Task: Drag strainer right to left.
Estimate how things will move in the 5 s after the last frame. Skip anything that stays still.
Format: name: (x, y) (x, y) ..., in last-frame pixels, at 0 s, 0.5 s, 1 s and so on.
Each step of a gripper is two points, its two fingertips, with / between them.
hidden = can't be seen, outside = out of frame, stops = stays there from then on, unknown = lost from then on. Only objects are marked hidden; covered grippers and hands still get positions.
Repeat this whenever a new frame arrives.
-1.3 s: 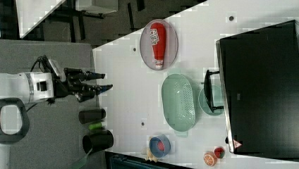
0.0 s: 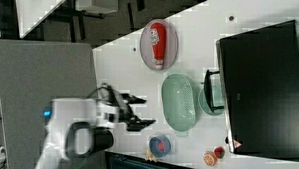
green oval strainer: (179, 103) (179, 103) (179, 103) (176, 102) (170, 101) (161, 102) (153, 102) (143, 103) (133, 102) (122, 102) (122, 102)
black robot gripper: (147, 101)/(156, 120) (160, 96)/(167, 115) (174, 90)/(178, 109) (175, 90)/(179, 109) (168, 93)/(171, 111) (160, 93)/(163, 110) (152, 94)/(154, 110) (143, 94)/(145, 109) (133, 94)/(135, 109) (123, 95)/(124, 109) (114, 95)/(116, 111)

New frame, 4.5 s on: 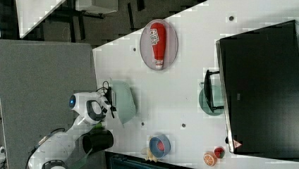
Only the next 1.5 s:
black robot gripper: (123, 95)/(125, 109) (114, 95)/(116, 111) (106, 96)/(108, 113) (81, 87)/(89, 107)

